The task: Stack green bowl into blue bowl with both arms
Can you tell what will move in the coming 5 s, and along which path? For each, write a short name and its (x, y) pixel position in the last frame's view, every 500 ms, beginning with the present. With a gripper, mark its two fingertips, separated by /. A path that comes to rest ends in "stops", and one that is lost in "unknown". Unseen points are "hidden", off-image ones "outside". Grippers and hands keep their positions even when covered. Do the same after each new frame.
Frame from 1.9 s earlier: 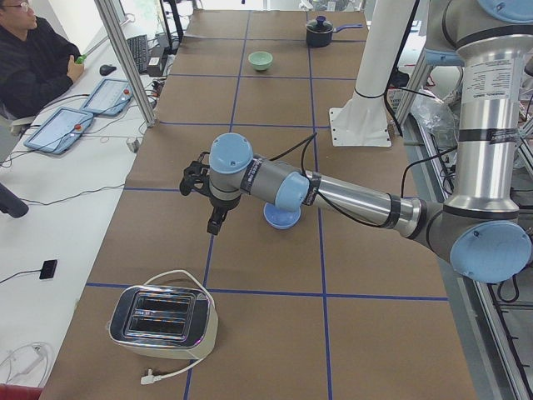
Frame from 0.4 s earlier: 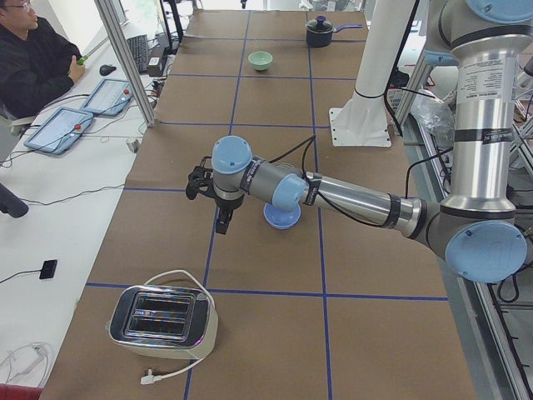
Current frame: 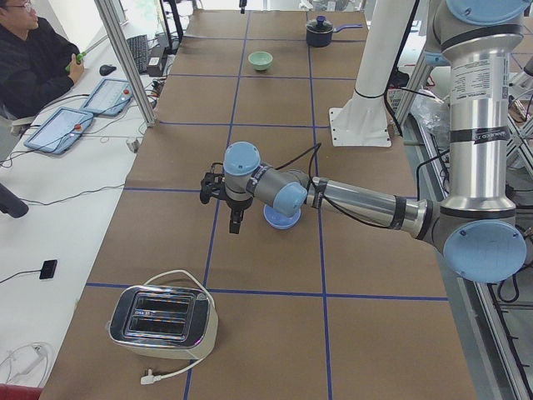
blue bowl: (282, 214) (282, 214) (282, 214) (282, 214) (282, 214) (280, 213) (277, 212) (273, 198) (266, 164) (259, 131) (262, 125)
robot's left gripper: (236, 229)/(241, 205) (250, 227)/(254, 204) (259, 226)/(263, 204) (268, 227)/(271, 206) (271, 234)/(275, 214) (272, 235)/(275, 217) (273, 228)/(273, 224) (272, 216)/(273, 215) (261, 175)/(261, 174) (261, 141)/(261, 140) (266, 132)/(266, 131)
robot's right gripper: (242, 15)/(240, 10) (241, 23)/(240, 17) (245, 29)/(243, 23) (246, 31)/(244, 25) (246, 32)/(244, 26) (246, 32)/(244, 26) (246, 32)/(244, 26) (248, 36)/(245, 30) (251, 43)/(249, 37) (255, 50)/(252, 44) (257, 54)/(254, 47)

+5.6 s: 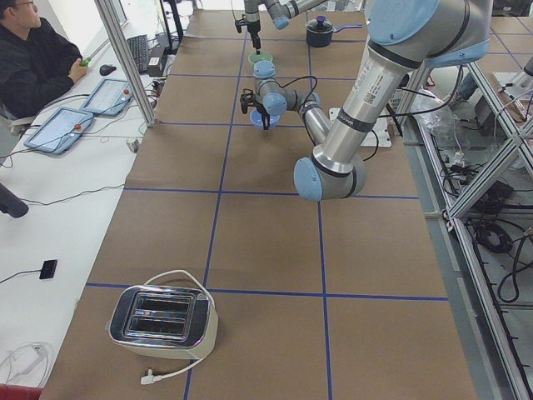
green bowl: (261, 61) (260, 61) (259, 61) (256, 61) (251, 60) (247, 61) (250, 72) (253, 84) (258, 93) (263, 102) (268, 109)
robot's left gripper: (266, 130)/(266, 129) (266, 129)/(266, 129) (265, 129)/(265, 128) (266, 129)/(266, 128) (265, 128)/(265, 128) (265, 130)/(265, 124) (256, 138)/(258, 121) (236, 167)/(243, 148) (228, 199)/(238, 178) (230, 216)/(242, 194) (232, 225)/(244, 202)
robot's right gripper: (258, 55)/(255, 49) (258, 56)/(256, 53) (257, 56)/(257, 55) (252, 56)/(252, 55) (248, 55)/(248, 55) (245, 55)/(245, 55) (243, 60)/(243, 59) (250, 76)/(251, 76) (259, 91)/(259, 90) (266, 99)/(266, 98) (267, 102)/(268, 102)

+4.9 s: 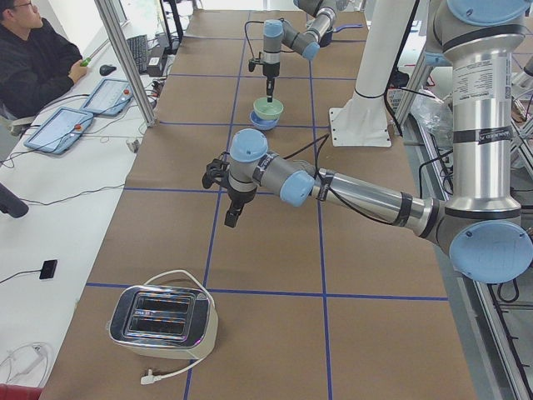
robot's left gripper: (232, 224)/(243, 201) (233, 228)/(244, 205) (233, 228)/(245, 205) (233, 229)/(244, 205) (233, 229)/(244, 205) (233, 228)/(244, 205) (233, 227)/(245, 204) (232, 228)/(244, 205) (228, 236)/(239, 210) stops
robot's right gripper: (268, 102)/(268, 102) (265, 104)/(266, 103) (263, 104)/(263, 103) (262, 105)/(263, 105) (262, 105)/(262, 105) (263, 106)/(263, 105) (262, 107)/(262, 104) (254, 102)/(256, 94) (231, 69)/(233, 63) (225, 33)/(226, 29) (234, 16)/(234, 11)

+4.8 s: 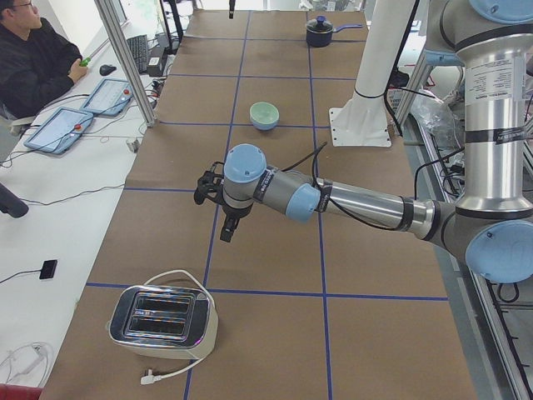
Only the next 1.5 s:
robot's right gripper: (230, 20)/(230, 16) (238, 12)/(239, 8) stops

